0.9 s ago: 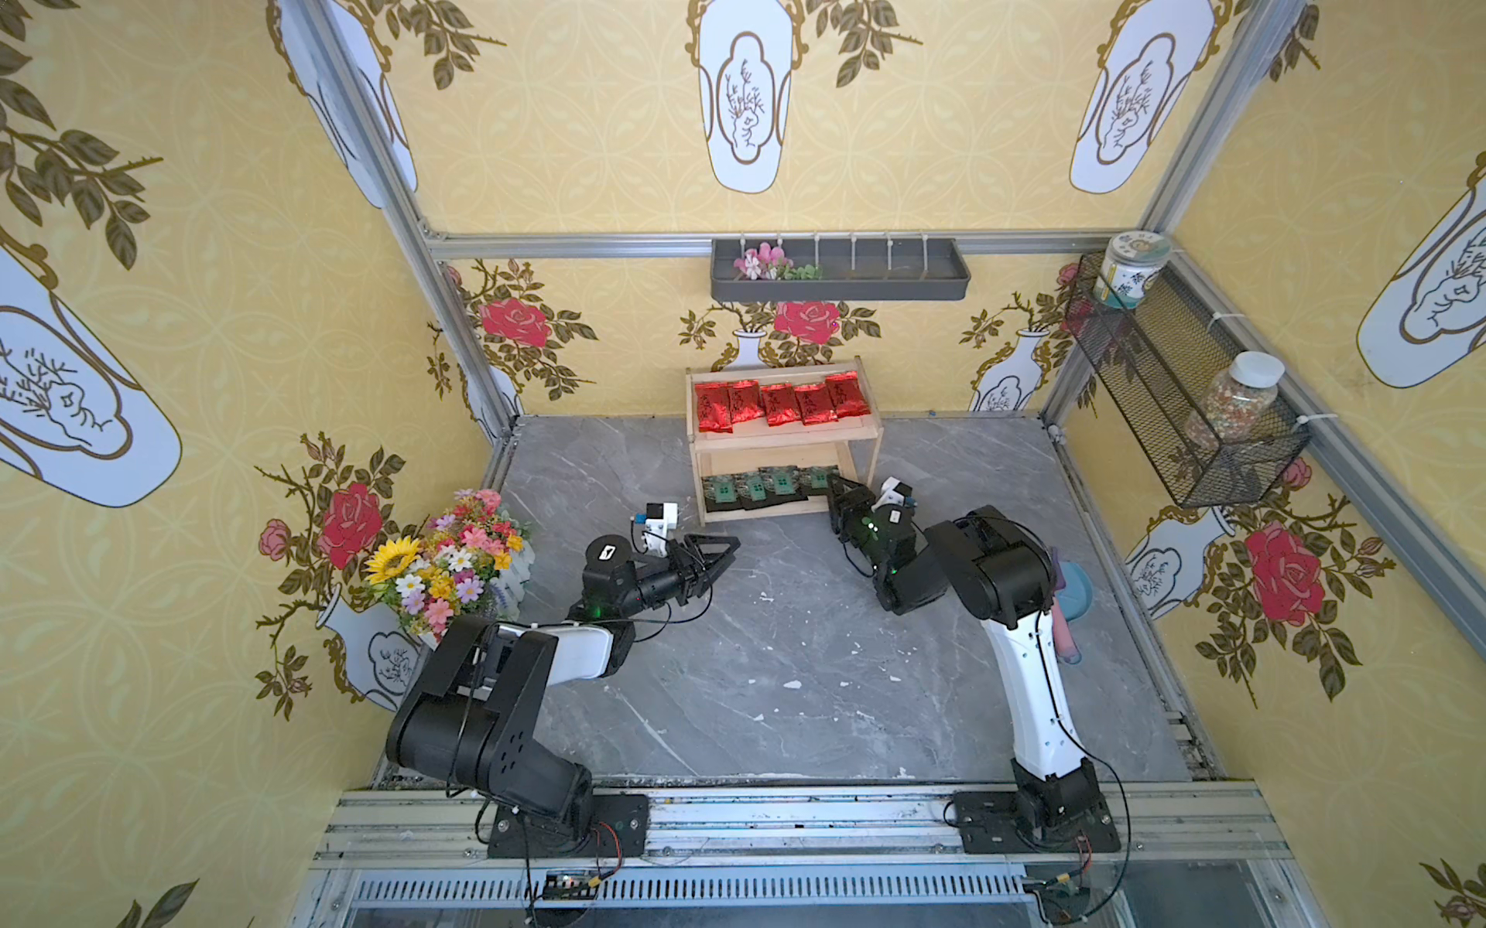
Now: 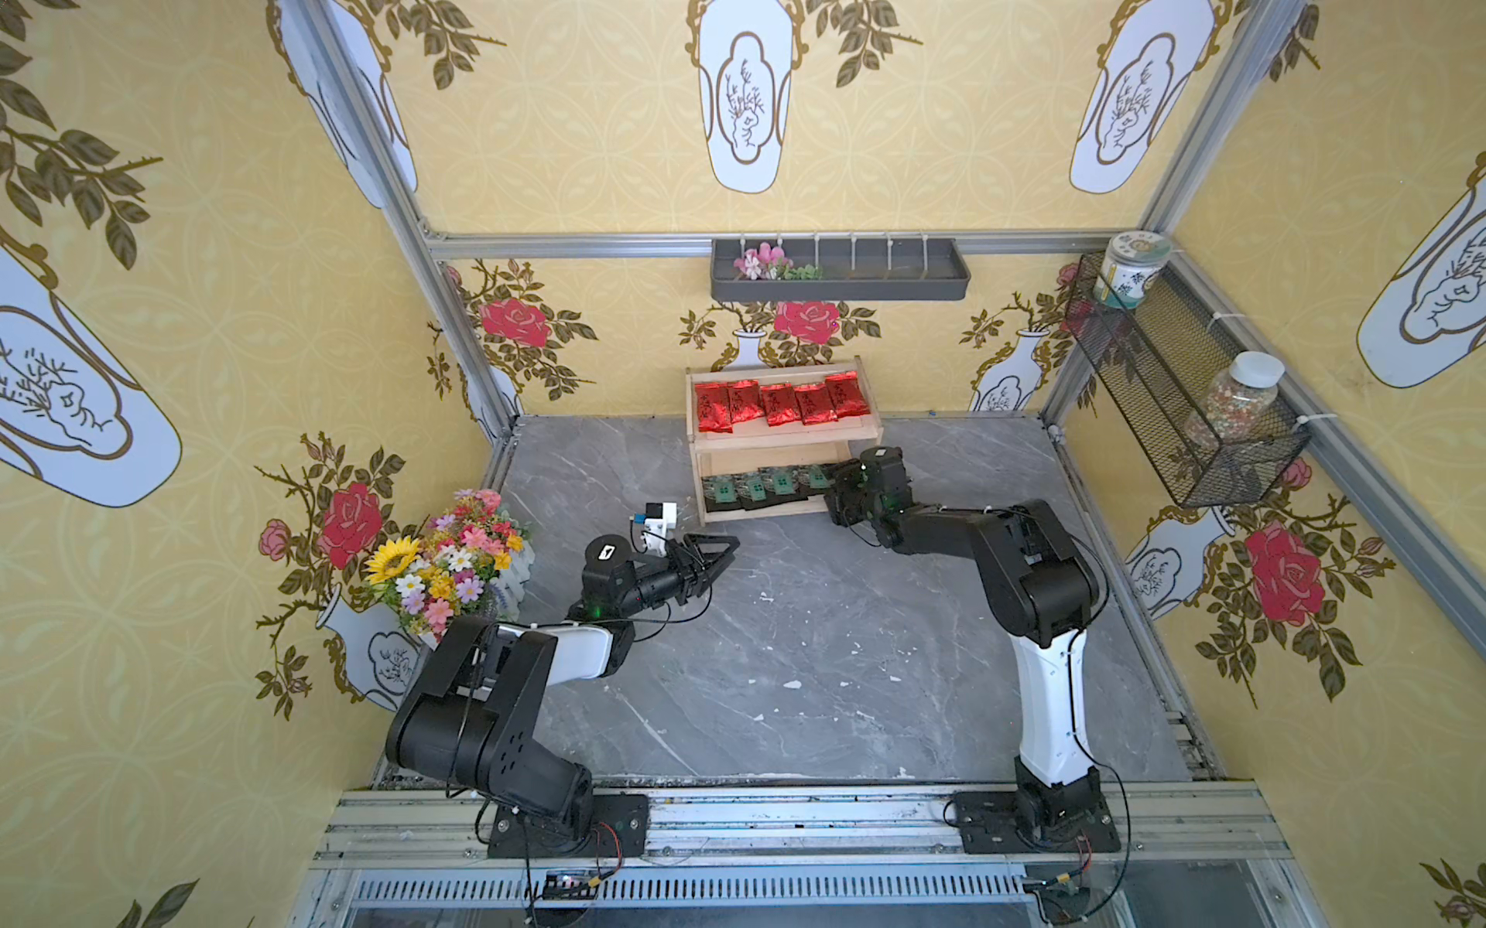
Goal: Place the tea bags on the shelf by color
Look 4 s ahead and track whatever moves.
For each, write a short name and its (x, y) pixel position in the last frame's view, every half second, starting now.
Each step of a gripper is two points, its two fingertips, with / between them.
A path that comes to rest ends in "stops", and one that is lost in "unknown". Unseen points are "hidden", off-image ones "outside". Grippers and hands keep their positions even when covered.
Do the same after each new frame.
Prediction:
robot's left gripper: (732, 556)/(737, 542) (732, 555)/(737, 542) (727, 551)/(733, 538) (653, 513)/(689, 487) (564, 556)/(612, 538) (559, 551)/(608, 537) (556, 560)/(609, 550) stops
robot's right gripper: (823, 467)/(826, 496) (825, 471)/(834, 502) (820, 487)/(836, 520) (852, 509)/(891, 526) (938, 545)/(990, 546) (980, 526)/(1041, 536) (993, 552)/(1055, 565) (966, 564)/(1022, 574) (964, 559)/(1021, 568)

